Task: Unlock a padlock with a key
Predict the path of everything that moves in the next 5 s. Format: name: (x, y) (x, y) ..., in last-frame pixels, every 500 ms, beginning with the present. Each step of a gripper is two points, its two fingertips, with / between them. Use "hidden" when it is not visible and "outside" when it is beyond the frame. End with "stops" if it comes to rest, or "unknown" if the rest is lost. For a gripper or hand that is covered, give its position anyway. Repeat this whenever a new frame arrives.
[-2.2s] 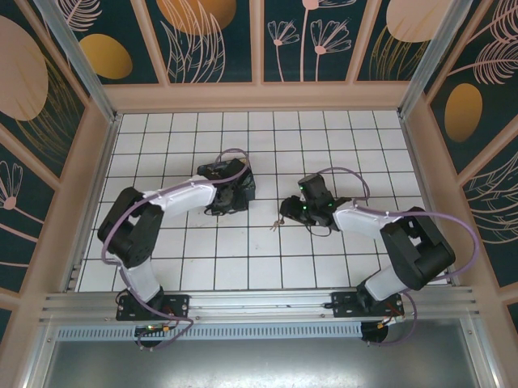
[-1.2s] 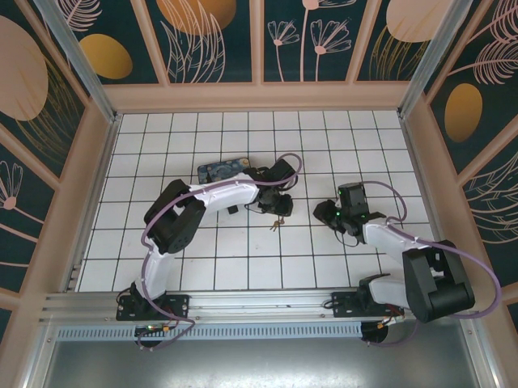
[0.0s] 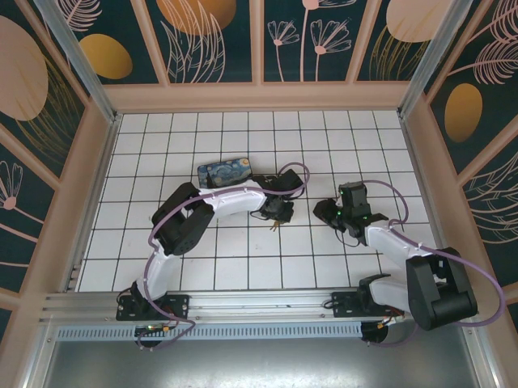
small keys on a ring: (278, 223) (276, 224) (280, 226) (277, 217) (286, 173) (287, 166) (287, 165) (288, 165) (286, 166) (285, 167) (287, 173)
robot's left gripper: (280, 215)/(285, 216) (281, 215)/(283, 216) (286, 218)/(287, 218) (280, 206)/(281, 206) (285, 164)/(286, 164) (285, 155)/(286, 155) (285, 153)/(286, 153) (286, 154)/(286, 153) (284, 155)/(285, 155) stops
robot's right gripper: (315, 209)/(320, 212) (314, 209)/(319, 212) (308, 216)/(313, 218) (299, 217)/(304, 219) (298, 183)/(300, 185) (297, 164)/(298, 165) (294, 161)/(294, 163) (292, 161)/(292, 164) (287, 159)/(287, 161) stops

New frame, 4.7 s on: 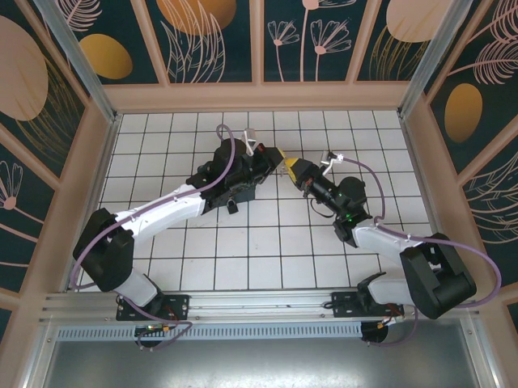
small keys on a ring: (284, 167) (289, 177) (293, 185) (295, 190) (294, 193) (291, 194) (288, 199) (275, 212) (266, 204) (268, 200) (270, 200)
small black padlock: (232, 207) (232, 207) hidden hidden hidden hidden hidden (252, 190) (256, 188) stops
blue patterned box: (227, 183) (227, 183) (227, 183) (227, 183) (227, 183) (227, 183) (231, 179) (246, 173) (254, 173) stops
robot's left gripper: (283, 153)/(283, 153) (272, 161)/(280, 151) (222, 203)/(239, 197) (220, 217)/(239, 212) (223, 212)/(238, 206) (227, 207)/(238, 203) (242, 200)/(249, 198) (251, 188)/(258, 184) (258, 189)/(265, 185) stops
robot's right gripper: (287, 160)/(286, 161) (289, 166)/(289, 166) (297, 180)/(297, 180) (297, 184)/(297, 184) (295, 185)/(295, 185) (291, 186)/(291, 186) (289, 194)/(289, 194) (275, 214)/(275, 214) (265, 199)/(265, 199) (268, 197)/(268, 197) (270, 196)/(270, 196)

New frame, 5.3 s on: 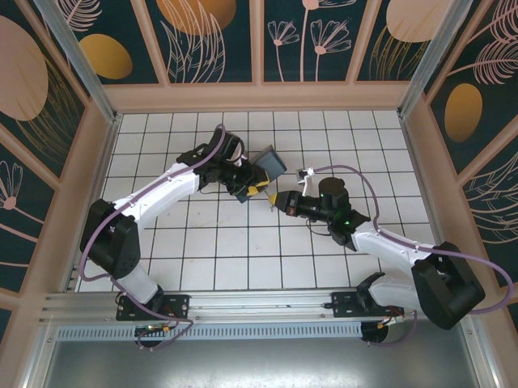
small keys on a ring: (270, 200) (270, 200) (269, 199) (268, 199) (267, 198) (265, 196) (264, 194) stops
robot's right gripper: (270, 197)/(270, 197) (270, 197)/(270, 197) (269, 196)/(269, 196) (267, 195)/(267, 195) (267, 192)/(267, 192) (264, 192)/(264, 192) (263, 187)/(263, 187) (260, 183)/(262, 183) (278, 189)/(281, 187) (264, 197)/(268, 193) (264, 188)/(267, 184)

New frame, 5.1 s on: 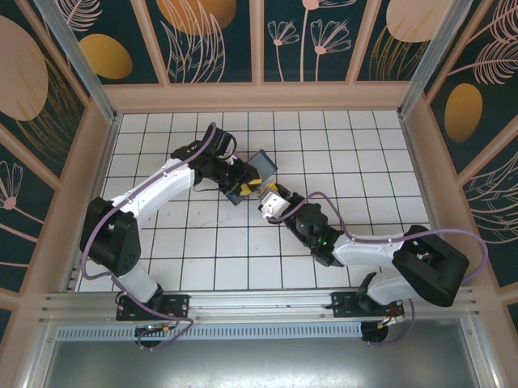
robot's right gripper: (264, 188)/(267, 184) (262, 194)/(265, 190) (258, 195)/(261, 191) (259, 194)/(261, 190) (256, 189)/(259, 184) (256, 189)/(260, 183) (258, 188)/(260, 184) (256, 187)/(258, 184) stops

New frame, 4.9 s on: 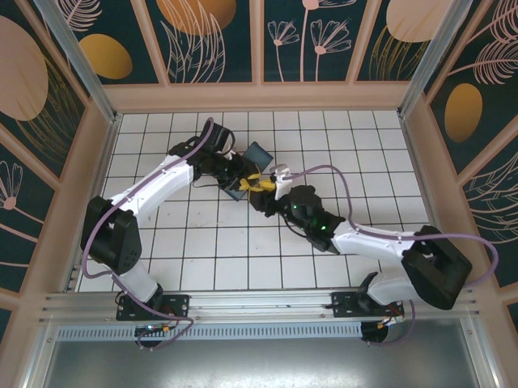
small keys on a ring: (256, 187) (256, 184) (256, 183) (255, 182) (253, 180) (256, 176) (259, 175) (256, 175) (252, 171) (248, 171) (255, 167)
small black padlock: (249, 181) (249, 177) (249, 177) (247, 176) (246, 175) (251, 174) (253, 174) (251, 174) (247, 170) (245, 168) (252, 164)
blue patterned box: (245, 171) (246, 166) (247, 170) (249, 177) (250, 183) (252, 183) (256, 183) (255, 182) (251, 179) (247, 178) (253, 174)
robot's left gripper: (251, 182)/(257, 176) (250, 180)/(256, 174) (252, 178)/(257, 173) (251, 179)/(256, 174) (236, 174)/(250, 163) (228, 162)/(243, 158) (225, 166)/(241, 161) (226, 161)/(238, 158) (227, 156)/(235, 155) stops
robot's right gripper: (249, 188)/(258, 182) (269, 177)/(274, 176) (253, 184)/(258, 184) (252, 178)/(253, 178) (257, 182)/(257, 183) (255, 183)/(256, 183) (261, 178)/(261, 178) (259, 176)/(260, 177) (254, 168)/(254, 169) (244, 170)/(244, 171) (245, 167)/(246, 168)

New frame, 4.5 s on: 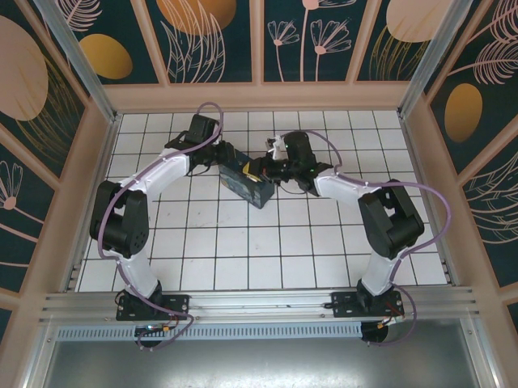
small keys on a ring: (248, 171) (255, 167) (262, 164) (264, 162) (263, 162) (262, 162) (262, 163) hidden hidden hidden hidden
small black padlock: (245, 168) (252, 164) (258, 161) (260, 159) (259, 159) (258, 159) (258, 159) hidden hidden hidden hidden
blue patterned box: (247, 178) (253, 174) (258, 170) stops
robot's left gripper: (224, 155)/(231, 154) (225, 156)/(232, 155) (230, 161)/(237, 159) (232, 161)/(239, 160) (231, 159)/(238, 158) (224, 151)/(239, 148) (223, 152)/(240, 149) (222, 152)/(238, 149) (225, 154)/(239, 152) (227, 153)/(240, 151) (231, 154)/(244, 153)
robot's right gripper: (244, 170)/(244, 171) (245, 167)/(246, 168) (261, 154)/(265, 158) (276, 151)/(283, 153) (254, 163)/(267, 160) (265, 166)/(274, 150) (264, 171)/(269, 153) (260, 176)/(265, 158) (258, 171)/(261, 158) (256, 170)/(258, 161) (255, 167)/(259, 156)

